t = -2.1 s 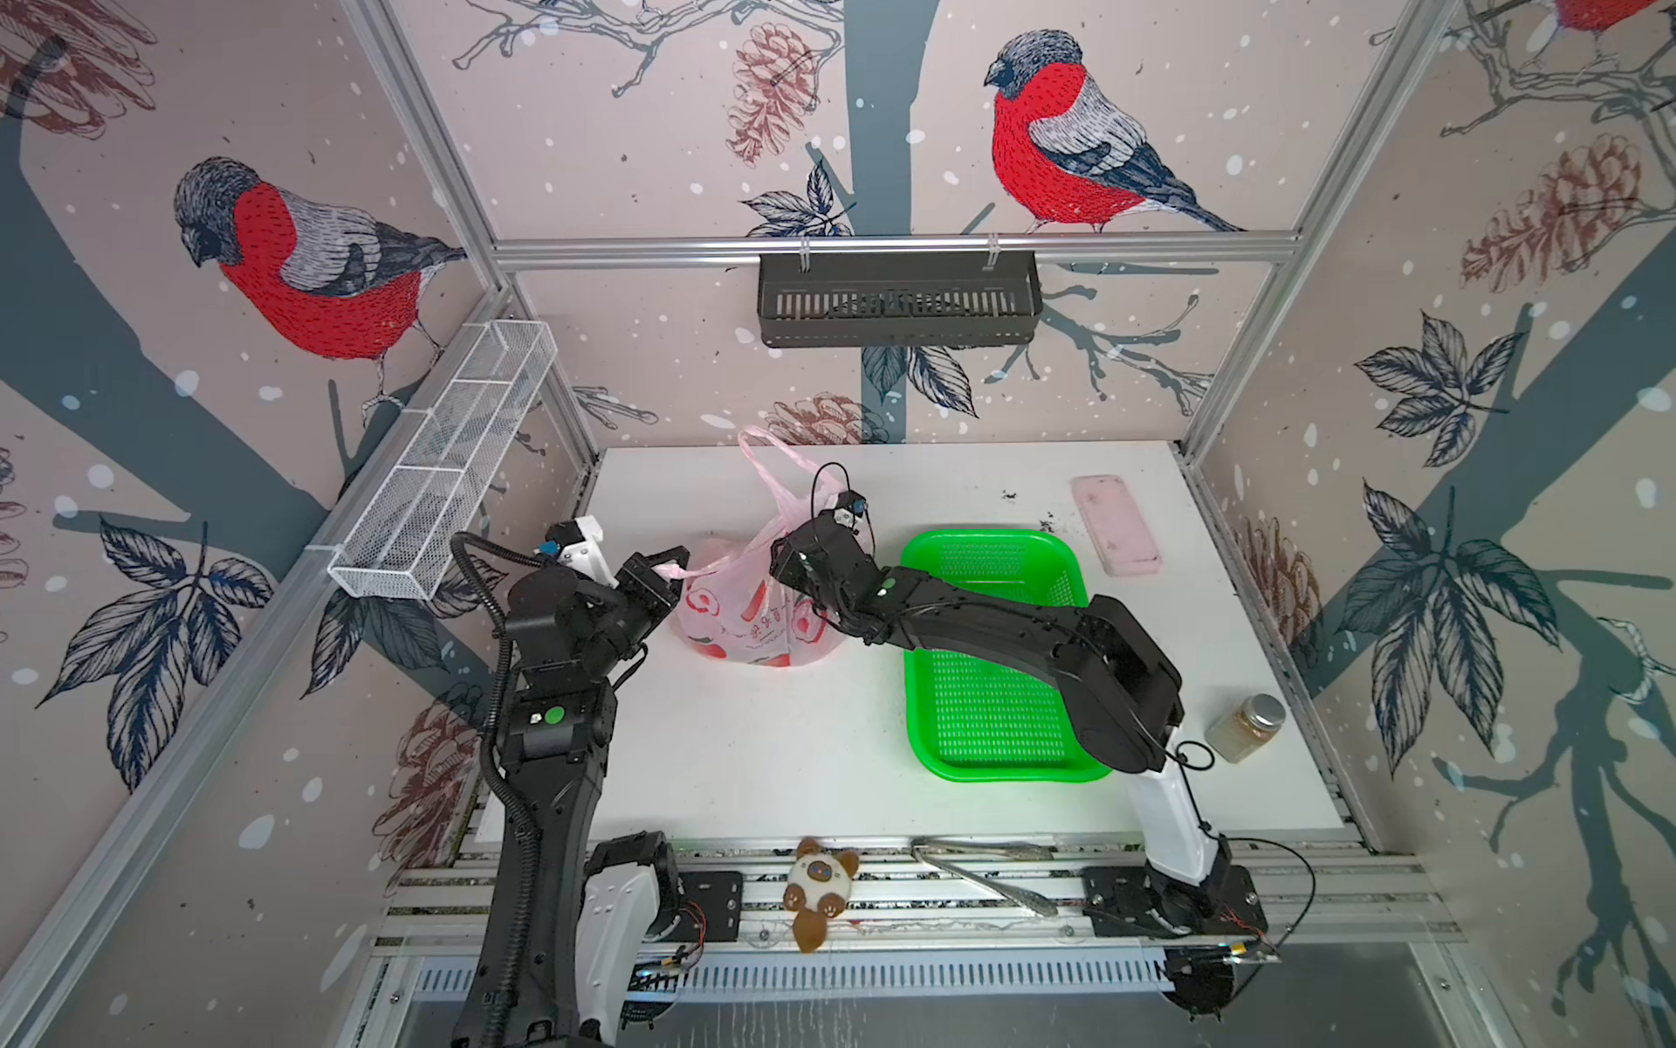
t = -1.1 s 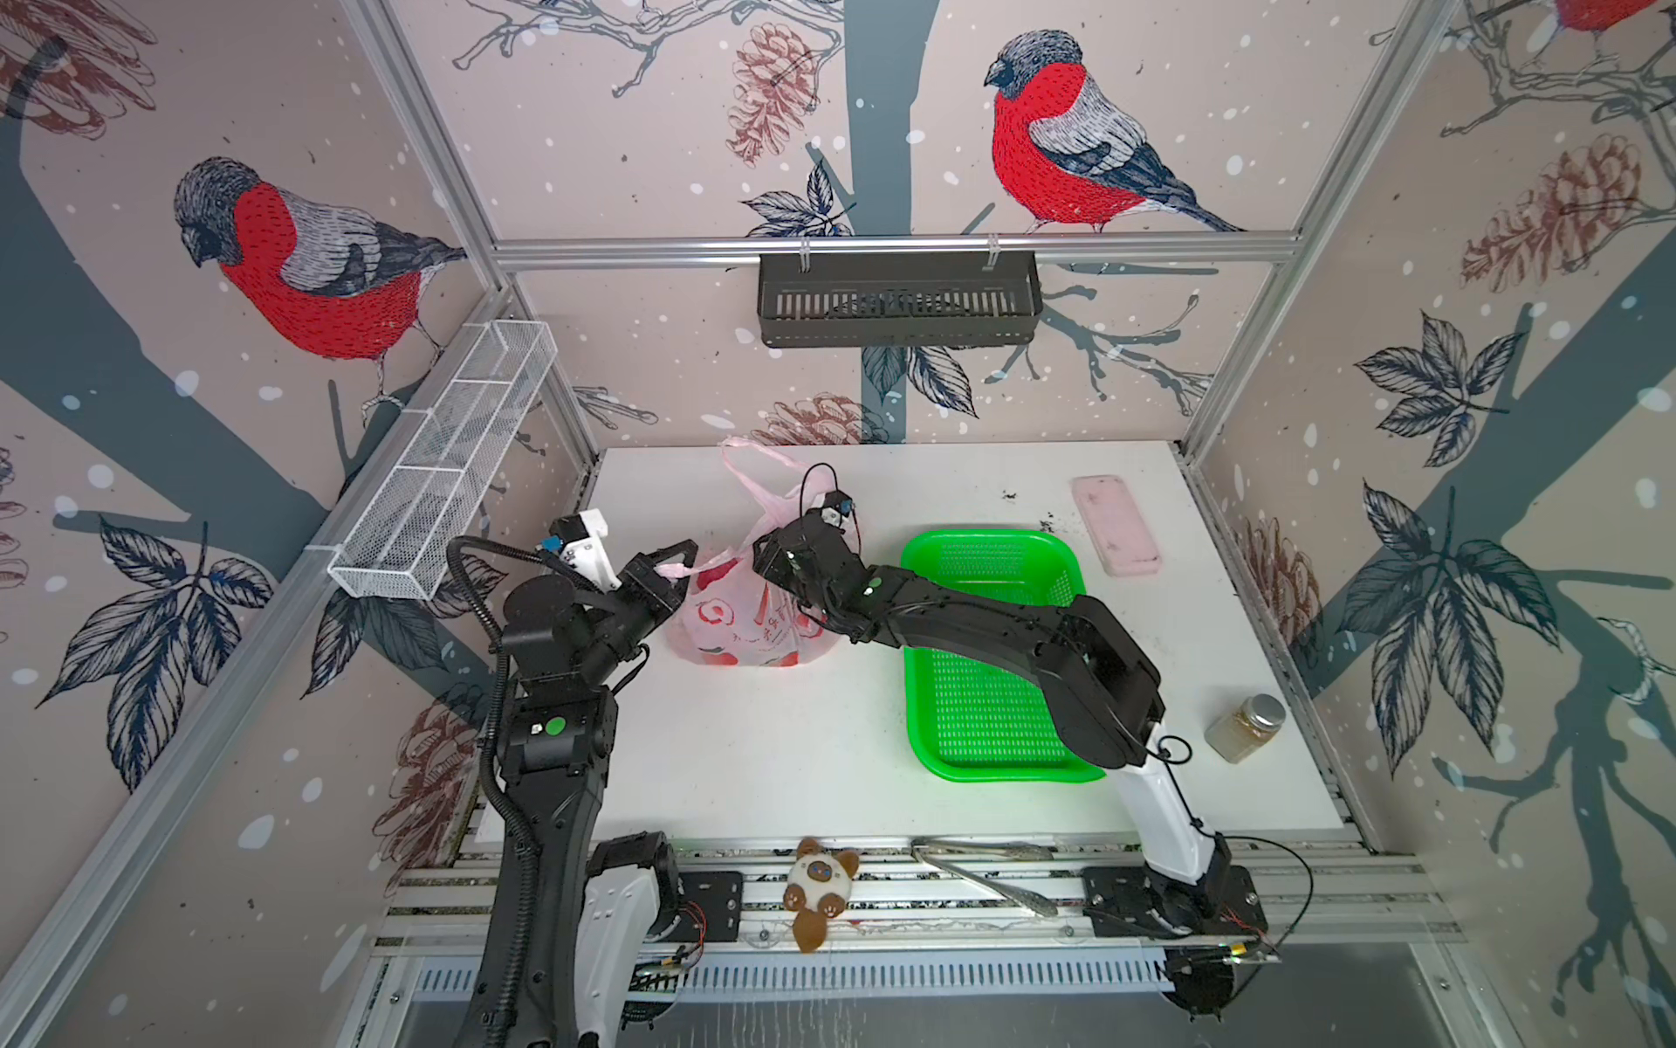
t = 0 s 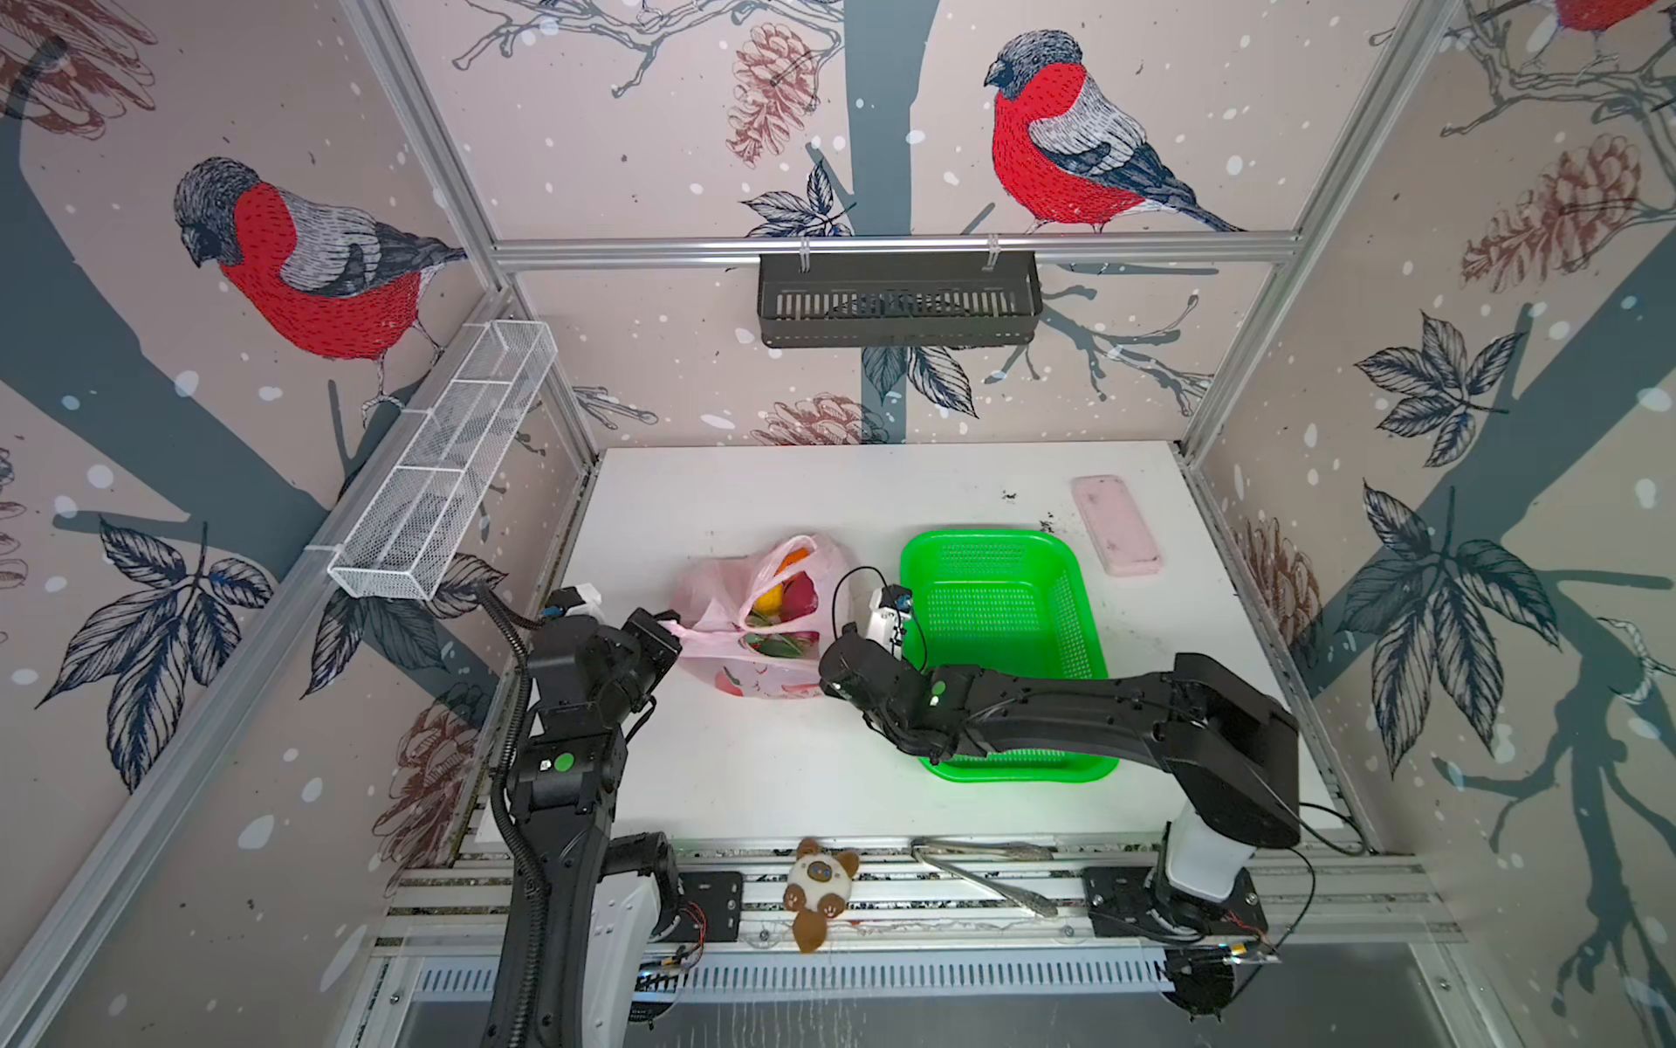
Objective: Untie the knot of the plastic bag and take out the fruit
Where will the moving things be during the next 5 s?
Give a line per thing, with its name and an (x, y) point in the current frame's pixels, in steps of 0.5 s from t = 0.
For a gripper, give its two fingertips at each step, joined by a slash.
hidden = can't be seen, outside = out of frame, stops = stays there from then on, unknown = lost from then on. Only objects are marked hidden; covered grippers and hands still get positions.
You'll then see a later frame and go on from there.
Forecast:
red dragon fruit: (788, 613) (788, 624) (778, 626) hidden hidden hidden (770, 634) (762, 645) stops
robot's left gripper: (673, 613)/(673, 613) (646, 641)/(647, 641) (649, 641)/(650, 640) (652, 635)/(653, 634) (651, 633)/(651, 632) (646, 641)/(646, 640) (636, 659)/(636, 659) (629, 675)/(629, 674) (628, 679)/(628, 679) stops
robot's right gripper: (842, 649)/(843, 649) (842, 662)/(848, 663) (810, 643)/(845, 647) (792, 598)/(829, 594) (678, 576)/(703, 567) (756, 629)/(774, 624) (757, 695)/(773, 689) (746, 651)/(772, 640) (739, 637)/(763, 619) (760, 641)/(780, 623) (759, 632)/(769, 623)

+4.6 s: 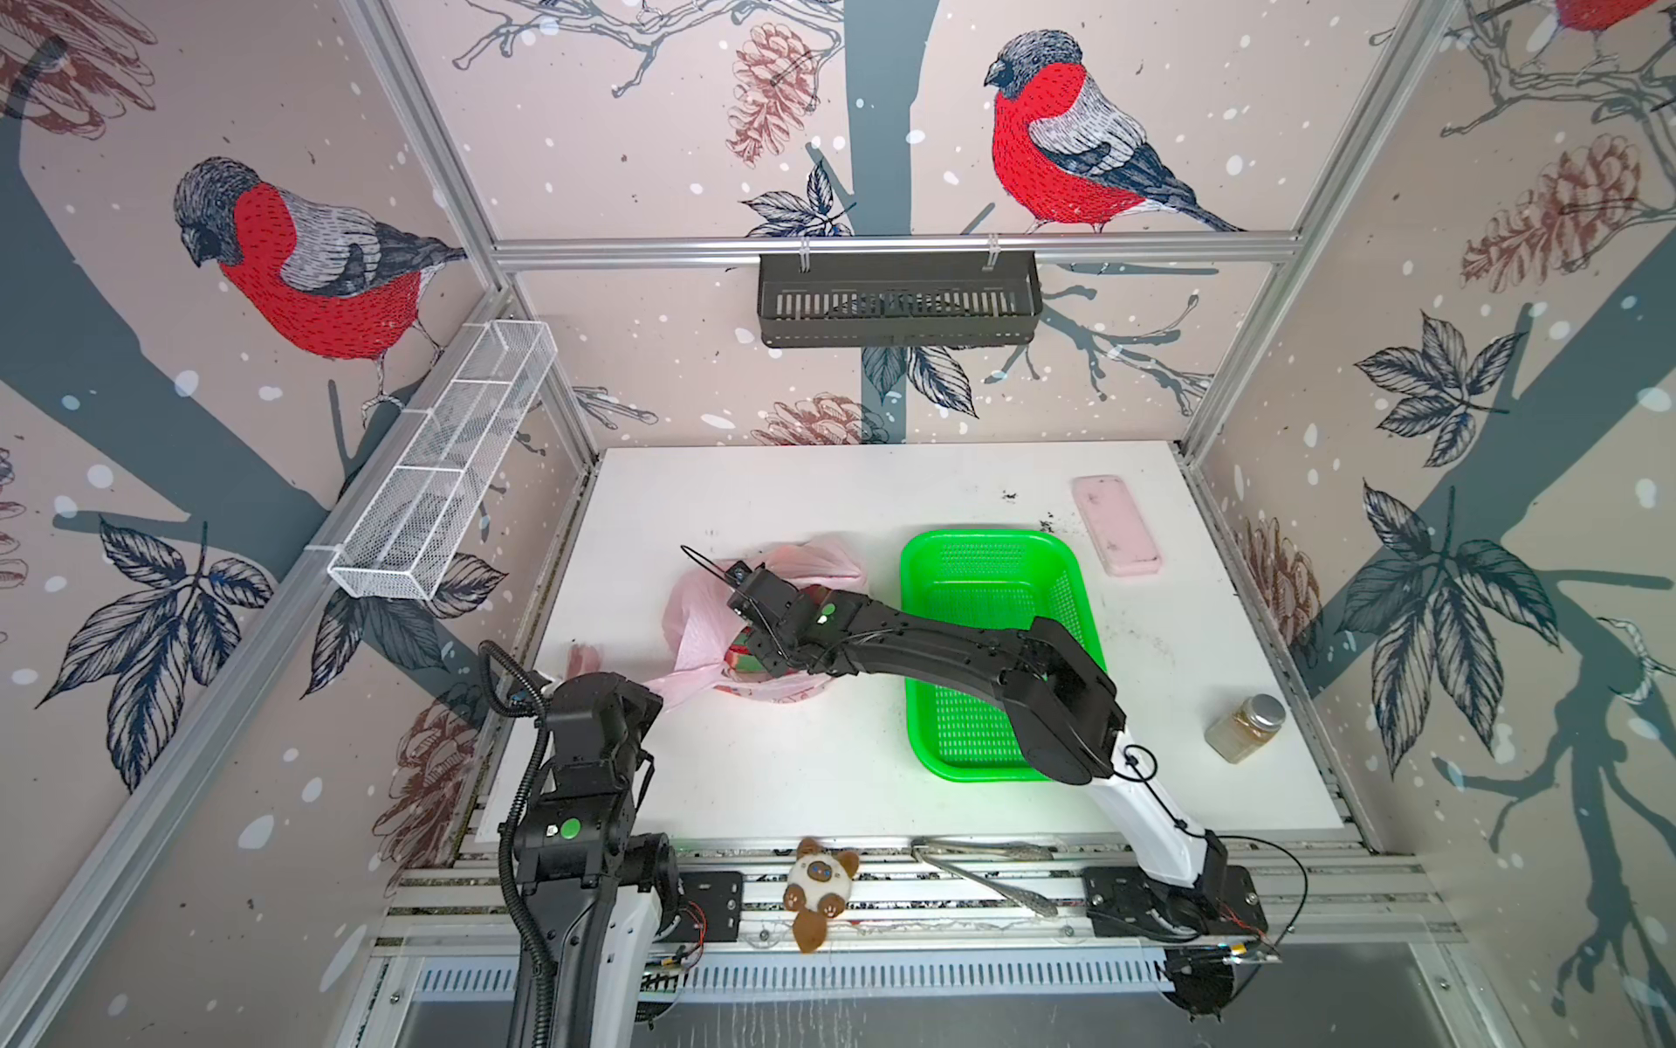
robot's left gripper: (626, 685)/(626, 685) (627, 691)/(628, 690) (618, 681)/(618, 680) (613, 668)/(613, 667) (606, 655)/(607, 655) (601, 665)/(601, 664) (601, 673)/(602, 672) (606, 678)/(607, 677) stops
robot's right gripper: (761, 640)/(781, 622) (761, 630)/(767, 625) (778, 643)/(781, 641) (794, 664)/(798, 661) (780, 661)/(807, 641) (755, 661)/(795, 628) (721, 677)/(769, 634) (719, 688)/(767, 646) (714, 689)/(761, 647) (717, 682)/(761, 645) (733, 683)/(777, 645)

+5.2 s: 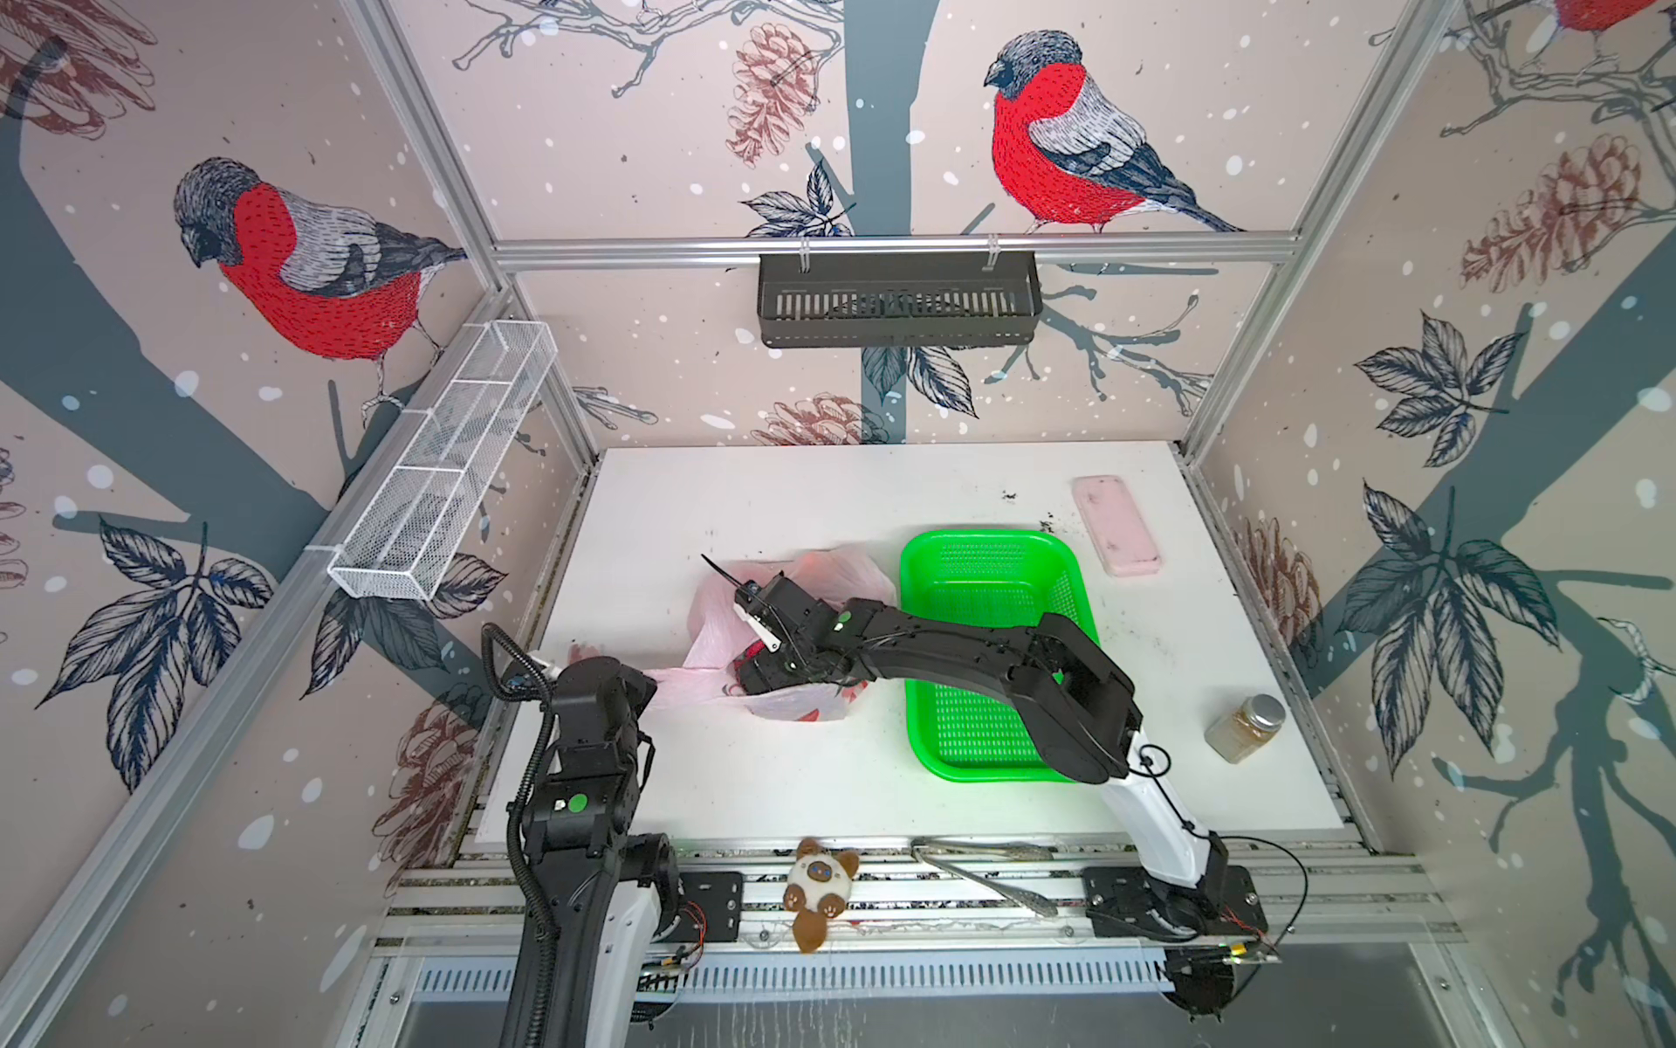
red dragon fruit: (762, 660) (767, 650) (758, 646) (757, 637) (763, 624) (762, 605) (742, 561) (726, 508) (780, 443) (911, 442) (957, 515)
robot's left gripper: (610, 670)/(611, 669) (595, 648)/(595, 647) (600, 631)/(601, 630) (602, 616)/(603, 615) (603, 602)/(604, 602) (605, 596)/(606, 595) (604, 603)/(604, 603) stops
robot's right gripper: (745, 685)/(789, 647) (759, 678)/(806, 642) (741, 677)/(788, 633) (748, 663)/(798, 618) (759, 658)/(810, 610) (754, 642)/(808, 592) (732, 591)/(790, 548) (702, 547)/(764, 507) (744, 464)/(813, 435) (895, 462)/(963, 456) (938, 551)/(1000, 555)

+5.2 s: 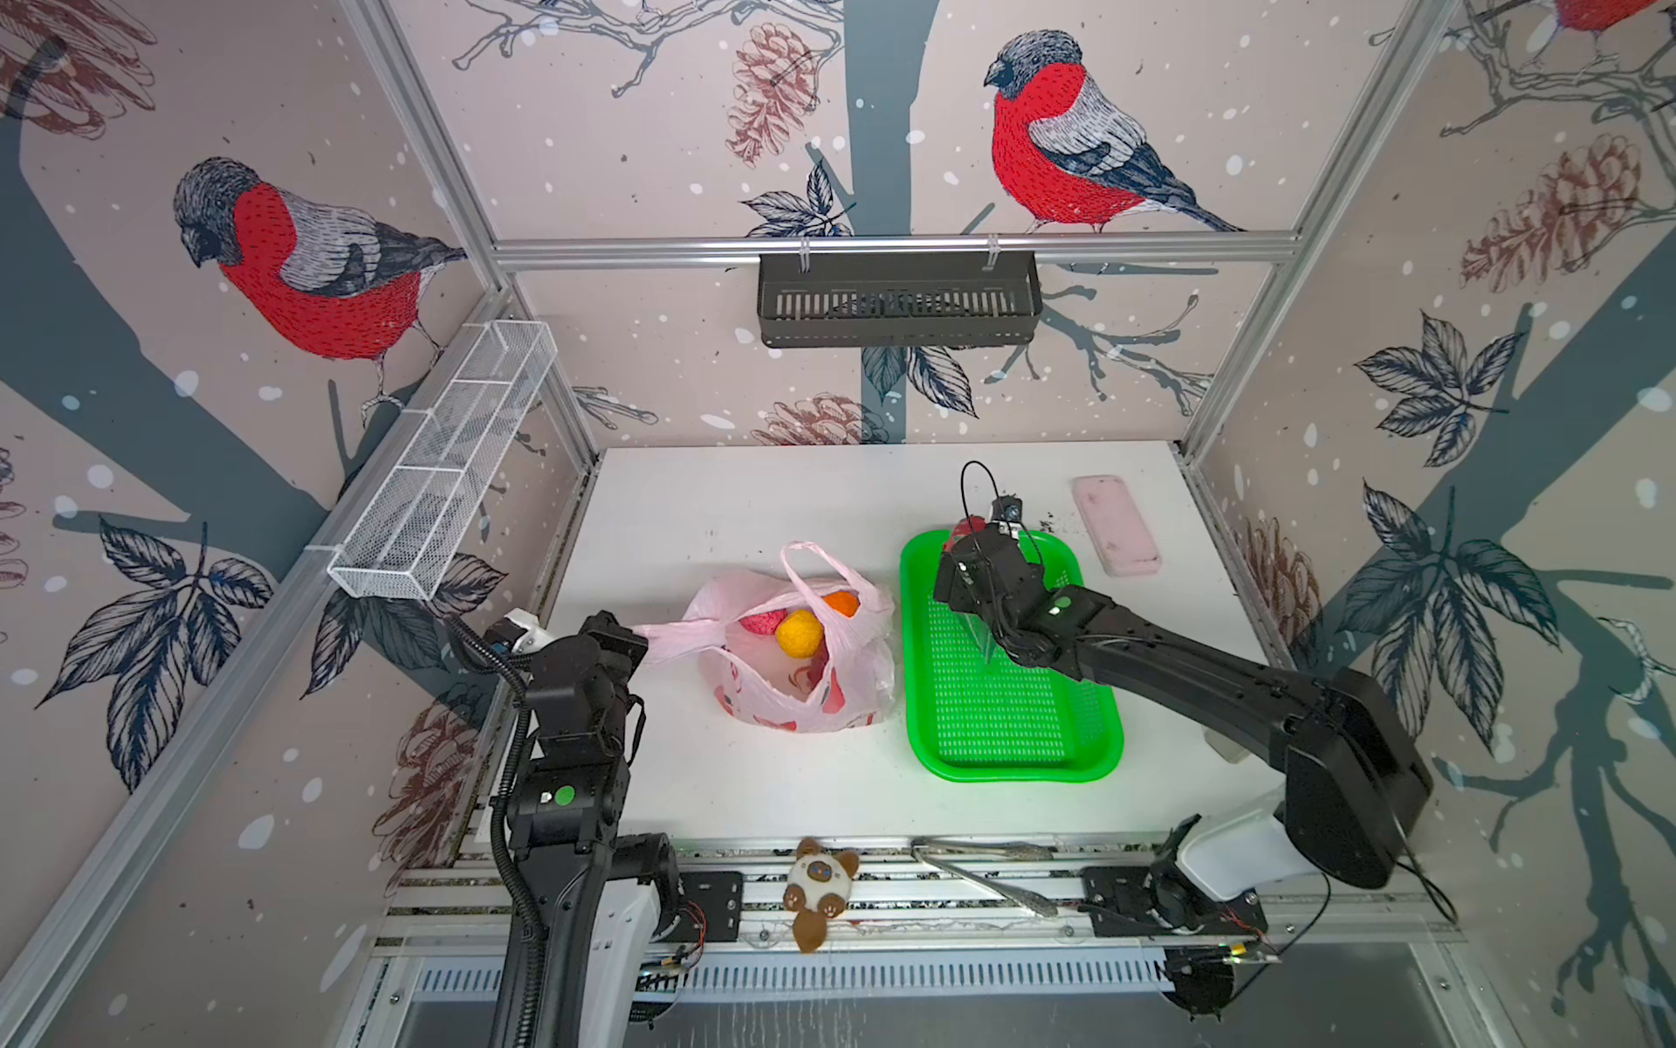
red dragon fruit: (969, 542) hidden hidden hidden (965, 604) (959, 600) hidden (959, 600) stops
robot's left gripper: (605, 614)/(606, 613) (606, 616)/(607, 615) (607, 616)/(608, 616) (607, 617)/(607, 616) (606, 620)/(607, 620) (606, 620)/(607, 619) (607, 619)/(608, 618) (614, 616)/(615, 616) (615, 619)/(616, 619) (618, 638)/(619, 637) (634, 662)/(634, 661)
robot's right gripper: (946, 561)/(1007, 570) (956, 577)/(1014, 589) (953, 591)/(1009, 603) (948, 596)/(1003, 609) (942, 591)/(996, 603) (934, 582)/(995, 593) (894, 560)/(961, 563) (749, 601)/(796, 579) (758, 602)/(785, 592) (788, 684)/(814, 672) (770, 669)/(818, 654)

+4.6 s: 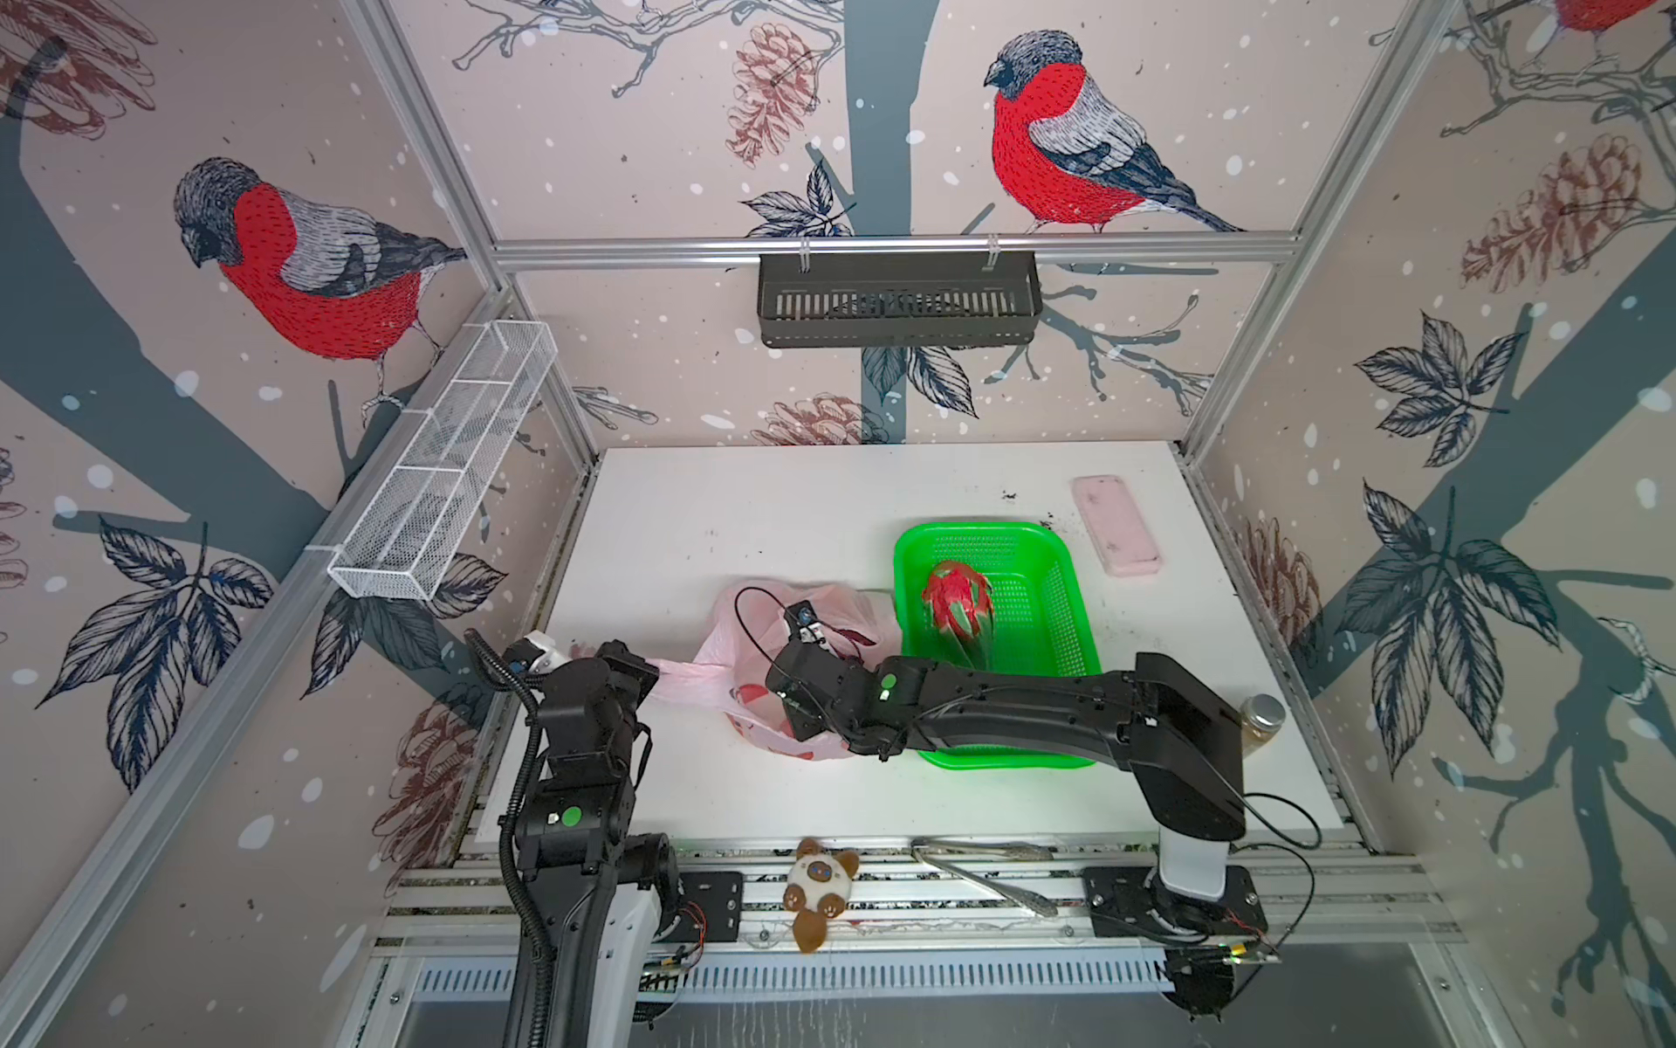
robot's left gripper: (618, 644)/(619, 643) (636, 666)/(637, 665) stops
robot's right gripper: (788, 691)/(817, 679) (772, 658)/(821, 645) (768, 629)/(828, 622) (774, 609)/(833, 606) (772, 606)/(826, 603) (772, 627)/(830, 622) (785, 618)/(818, 616) (796, 626)/(810, 623) (792, 619)/(805, 615) (789, 608)/(801, 605) (779, 712)/(792, 704)

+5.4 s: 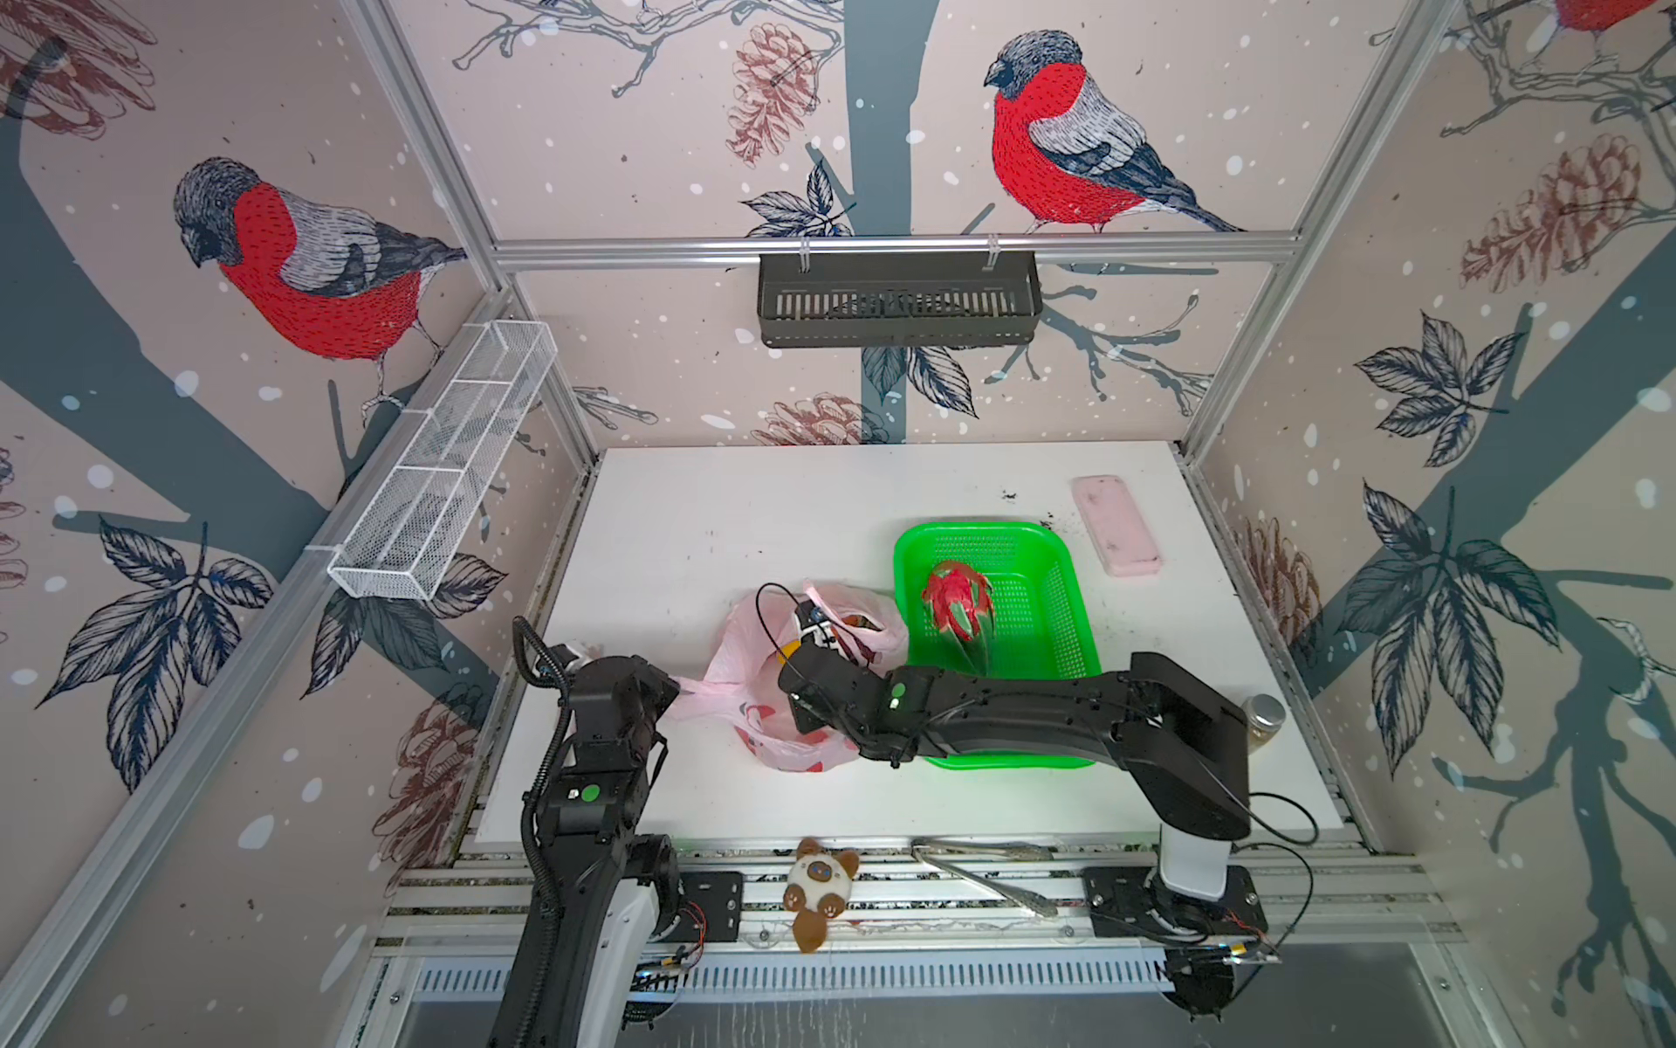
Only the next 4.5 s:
yellow fruit: (799, 655) hidden hidden hidden hidden hidden hidden hidden hidden (804, 542)
robot's left gripper: (643, 667)/(643, 666) (646, 680)/(646, 679) (650, 680)/(650, 680) (650, 682)/(651, 681) (650, 681)/(651, 680) (650, 681)/(651, 681) (643, 679)/(643, 678) (631, 655)/(631, 655) (599, 629)/(600, 628) (587, 618)/(588, 617)
robot's right gripper: (791, 680)/(816, 670) (765, 654)/(826, 636) (763, 648)/(825, 629) (766, 643)/(823, 626) (770, 639)/(817, 627) (793, 655)/(818, 649) (771, 641)/(801, 631) (752, 637)/(784, 623) (747, 600)/(781, 584) (780, 527)/(817, 515)

